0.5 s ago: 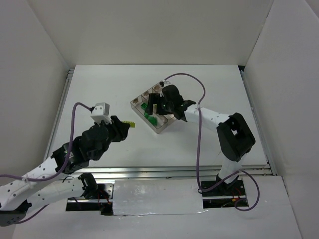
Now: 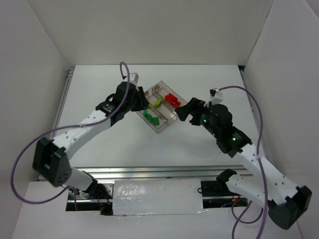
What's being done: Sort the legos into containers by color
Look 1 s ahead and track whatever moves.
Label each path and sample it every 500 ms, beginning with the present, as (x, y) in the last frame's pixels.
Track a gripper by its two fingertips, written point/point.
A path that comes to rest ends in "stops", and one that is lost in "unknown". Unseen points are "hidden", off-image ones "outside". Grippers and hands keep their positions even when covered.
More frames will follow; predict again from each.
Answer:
long lime green lego brick: (148, 105) (163, 98) (160, 109)
robot's left gripper: (141, 103)/(148, 102) (159, 96)/(165, 96) (152, 98)/(166, 97)
robot's right gripper: (176, 109)/(190, 112) (187, 120)/(201, 122) (188, 121)/(202, 123)

